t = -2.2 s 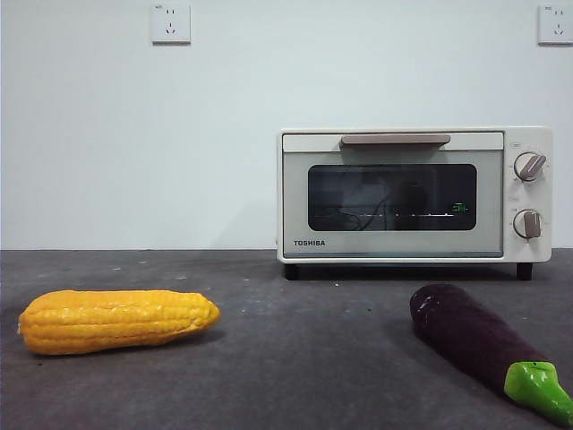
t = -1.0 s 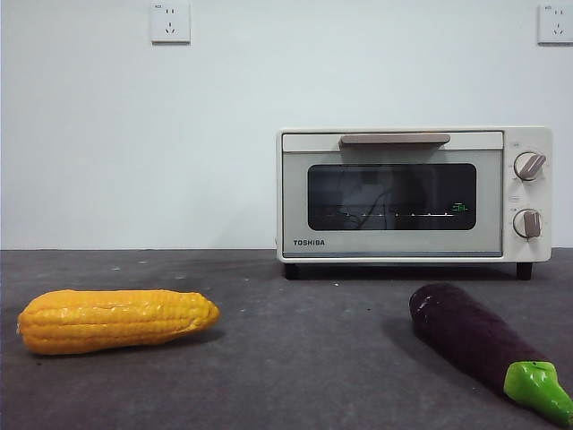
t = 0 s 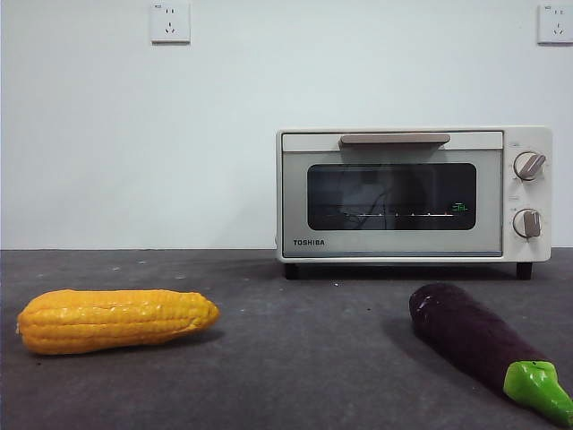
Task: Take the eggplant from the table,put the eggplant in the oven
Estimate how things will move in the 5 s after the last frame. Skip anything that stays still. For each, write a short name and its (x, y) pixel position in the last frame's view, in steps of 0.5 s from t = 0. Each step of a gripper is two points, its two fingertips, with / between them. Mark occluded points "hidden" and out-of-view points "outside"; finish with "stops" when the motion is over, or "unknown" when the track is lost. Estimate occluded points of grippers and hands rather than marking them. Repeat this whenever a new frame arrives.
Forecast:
oven door with glass window: (392, 193) (392, 193) (392, 193) (392, 193) (392, 193) (392, 193) (395, 193) (404, 204) (420, 261) (421, 269) (421, 269)
left gripper: outside (354, 63)/(351, 63) (364, 96)/(361, 96) (373, 116)/(370, 116) (375, 123)/(372, 123) (377, 131)/(374, 131) (407, 134)/(404, 134) (470, 165)/(467, 164) (536, 177)/(533, 177) (503, 111)/(500, 110) outside

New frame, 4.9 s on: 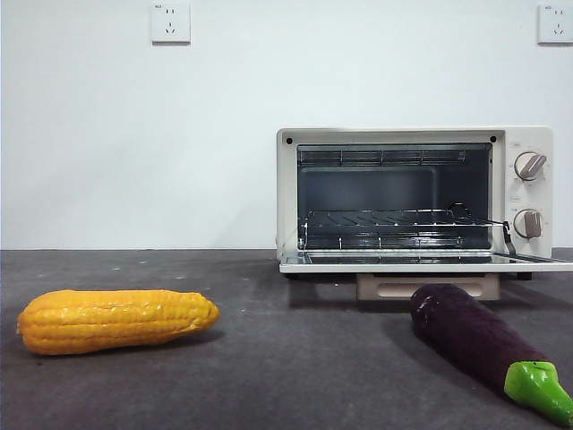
purple eggplant: (485, 348) (485, 348) (485, 348) (485, 348) (485, 348) (485, 348) (485, 348) (484, 348) (478, 351) (418, 193) (422, 157)
right gripper: outside outside outside outside outside (530, 143)/(571, 150) (450, 283)/(571, 277) (459, 382)/(567, 362) (483, 388)/(540, 368) (423, 209)/(469, 200) (419, 167)/(454, 167)

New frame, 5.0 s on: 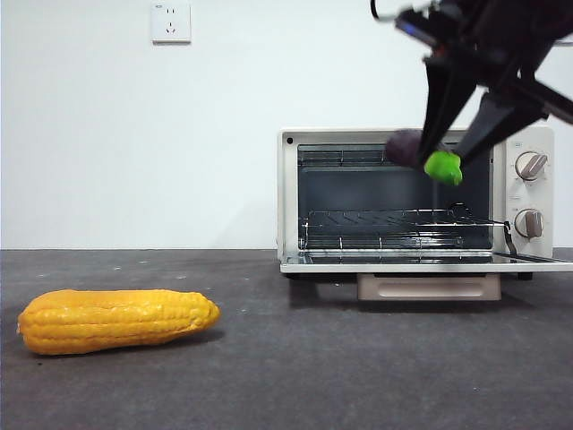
purple eggplant: (423, 155) (407, 195) (403, 202) (405, 208) stops
left gripper: outside outside outside outside outside outside outside outside (183, 114)/(180, 113) (214, 221)/(211, 220) (262, 256)/(259, 255)
right gripper: (420, 166)/(455, 165) (403, 200)/(429, 207) (399, 191)/(431, 202) (398, 189)/(432, 202) (415, 145)/(447, 160) outside outside outside outside outside outside

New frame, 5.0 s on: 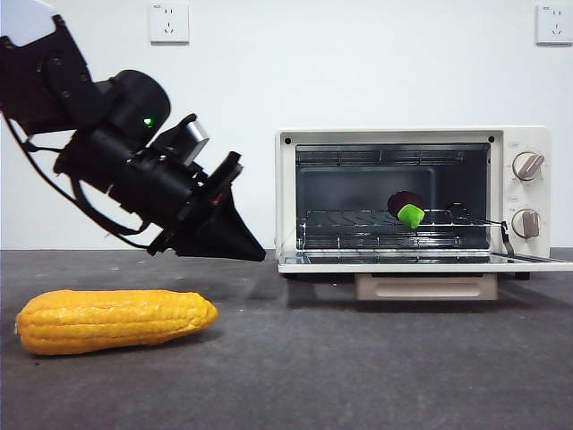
purple eggplant: (408, 208) (408, 208) (408, 208) (406, 201) (399, 195) (394, 195) stops
oven door with glass window: (421, 269) (421, 269) (421, 268) (418, 243) (407, 211) (395, 193) stops
left gripper: (264, 257)/(261, 256) (262, 289)/(260, 287) (279, 292)/(277, 290) (299, 265)/(296, 263) (313, 217)/(310, 216) (315, 170)/(312, 169) (306, 143)/(304, 142) (295, 65)/(293, 64) (286, 4)/(283, 3) outside outside

